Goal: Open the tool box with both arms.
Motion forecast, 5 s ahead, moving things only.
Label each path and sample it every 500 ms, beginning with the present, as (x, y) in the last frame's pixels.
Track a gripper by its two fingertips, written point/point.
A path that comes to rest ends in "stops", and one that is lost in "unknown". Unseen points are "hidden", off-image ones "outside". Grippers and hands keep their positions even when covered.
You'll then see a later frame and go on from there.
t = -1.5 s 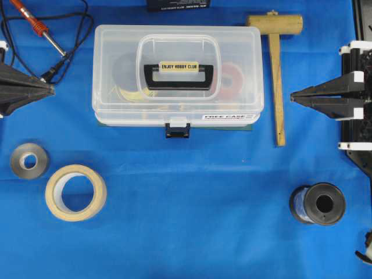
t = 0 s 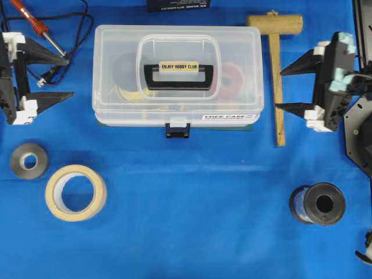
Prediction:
clear plastic toolbox lid: (178, 72) (178, 72) (177, 71) (177, 69) (177, 64) (178, 58) (178, 47) (179, 28) (178, 12) (179, 7) (179, 6)
robot's left gripper: (66, 58)/(74, 99) (77, 48)/(87, 89) (88, 46)/(98, 87) (84, 39)/(95, 81) (82, 31)/(93, 75) (80, 17)/(93, 60) (77, 2)/(94, 45) outside/(94, 24) outside outside outside
robot's right gripper: (277, 109)/(285, 73) (263, 104)/(271, 67) (259, 102)/(267, 66) (259, 98)/(268, 61) (264, 91)/(273, 52) (265, 77)/(277, 38) (267, 54)/(283, 16) (268, 33)/outside (266, 7)/outside outside outside

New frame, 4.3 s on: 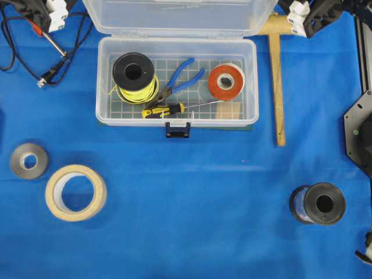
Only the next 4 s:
robot's left gripper: outside outside outside outside outside/(74, 11) (70, 43)/(77, 90) (54, 60)/(57, 107) (38, 70)/(41, 114) (39, 74)/(41, 117)
robot's right gripper: outside outside outside outside (278, 11)/outside (253, 94)/(261, 54) (272, 114)/(276, 73) (295, 121)/(299, 83) (295, 121)/(299, 83)

